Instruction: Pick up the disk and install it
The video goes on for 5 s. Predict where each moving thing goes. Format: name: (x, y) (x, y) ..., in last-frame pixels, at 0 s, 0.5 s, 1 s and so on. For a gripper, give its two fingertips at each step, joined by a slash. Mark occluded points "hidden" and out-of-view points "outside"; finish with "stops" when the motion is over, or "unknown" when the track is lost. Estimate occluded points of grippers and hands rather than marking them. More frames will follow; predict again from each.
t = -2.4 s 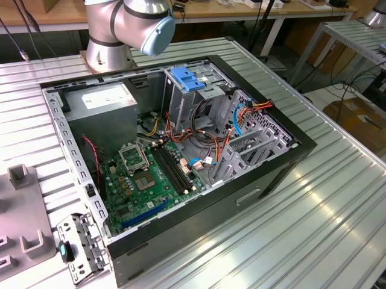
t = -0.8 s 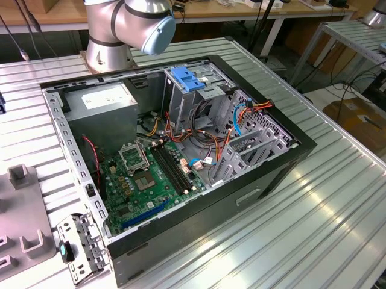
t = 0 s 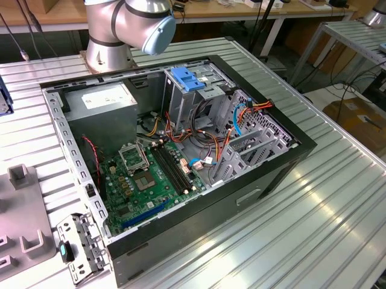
hard disk in blue caddy: (4, 98) (4, 94) (5, 91) (6, 87) (7, 84) (8, 80) (10, 76) (11, 72) (14, 70) (20, 69) (26, 68)

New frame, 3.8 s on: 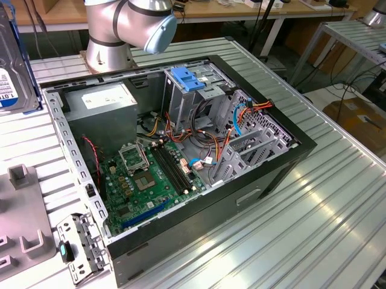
hard disk in blue caddy: (12, 70) (18, 69) (23, 68) (29, 67) (35, 67) (41, 66) (47, 65) (54, 64) (61, 64) (69, 63) (76, 63)
gripper: outside outside outside outside outside (5, 40)/(8, 52) (15, 39)/(18, 51) (23, 39)/(27, 50) (33, 38)/(37, 49) (41, 38)/(45, 48) (48, 37)/(53, 48)

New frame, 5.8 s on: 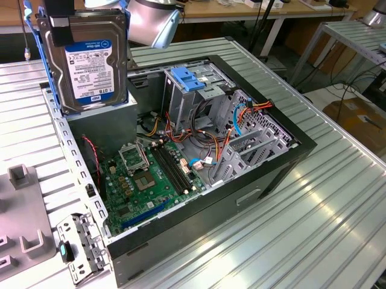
hard disk in blue caddy: (87, 61) (93, 61) (102, 61) (111, 60) (120, 59) (129, 59) (138, 58) (147, 57) (154, 57) stops
gripper: (60, 36)/(66, 47) (67, 36)/(73, 46) (78, 35)/(84, 46) (88, 35)/(95, 45) (99, 34)/(106, 44) (109, 34)/(116, 43) (118, 33)/(125, 42) (131, 32)/(139, 41) (135, 32)/(142, 41) stops

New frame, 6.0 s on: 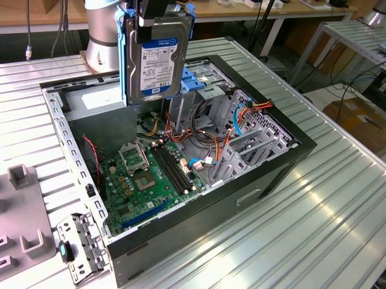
hard disk in blue caddy: (156, 58) (156, 59) (156, 59) (157, 60) (158, 61) (158, 61) (159, 62) (159, 63) (159, 63) stops
gripper: (136, 34)/(144, 43) (137, 34)/(144, 43) (137, 34)/(145, 43) (137, 35)/(145, 44) (138, 35)/(146, 45) (138, 36)/(146, 45) (139, 37)/(147, 46) (140, 37)/(147, 46) (140, 38)/(148, 47) stops

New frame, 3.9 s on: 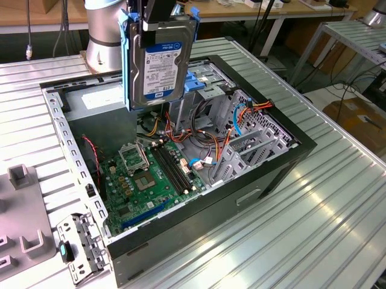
hard disk in blue caddy: (159, 63) (160, 64) (161, 65) (162, 66) (164, 69) (166, 71) (168, 73) (169, 75) (170, 77) stops
gripper: (140, 38)/(148, 47) (141, 38)/(148, 48) (142, 39)/(149, 49) (143, 41)/(151, 50) (145, 44)/(153, 53) (147, 46)/(155, 56) (149, 48)/(157, 58) (150, 49)/(158, 59) (151, 51)/(160, 61) (153, 52)/(161, 63) (153, 53)/(162, 64)

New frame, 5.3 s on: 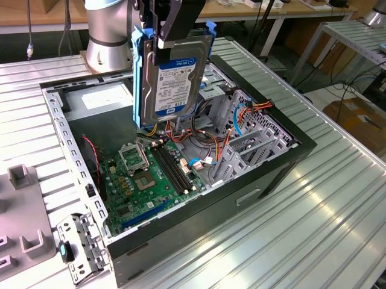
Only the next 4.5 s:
hard disk in blue caddy: (173, 79) (174, 81) (175, 83) (178, 86) (186, 90) (196, 91) (206, 89) (216, 88) (224, 90) (228, 91)
gripper: (153, 53)/(162, 64) (153, 53)/(162, 64) (154, 54)/(163, 65) (159, 59)/(168, 70) (164, 66)/(174, 77) (178, 65)/(188, 76) (191, 63)/(201, 74) (202, 62)/(212, 72) (210, 62)/(220, 72) (217, 67)/(228, 78)

